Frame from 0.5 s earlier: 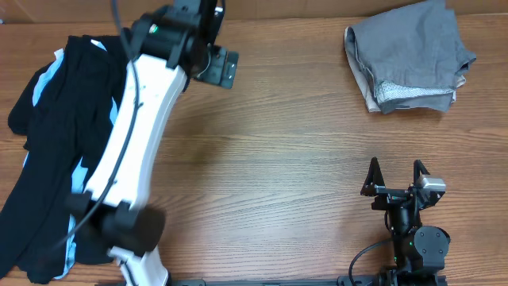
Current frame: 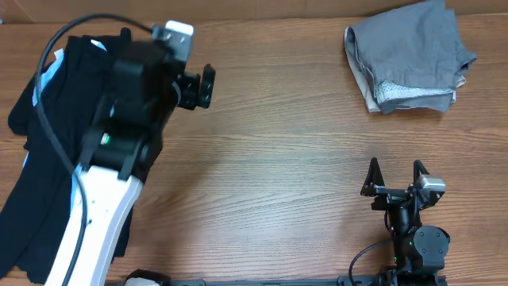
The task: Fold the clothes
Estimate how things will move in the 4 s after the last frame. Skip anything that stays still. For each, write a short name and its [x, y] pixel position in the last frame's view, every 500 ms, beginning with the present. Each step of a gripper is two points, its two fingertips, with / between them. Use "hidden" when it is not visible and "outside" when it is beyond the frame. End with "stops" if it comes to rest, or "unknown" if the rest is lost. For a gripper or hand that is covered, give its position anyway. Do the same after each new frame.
robot's left gripper: [157, 53]/[206, 66] [135, 99]/[186, 110] [124, 149]/[173, 152] [123, 162]/[169, 162] [128, 168]/[172, 168] stops

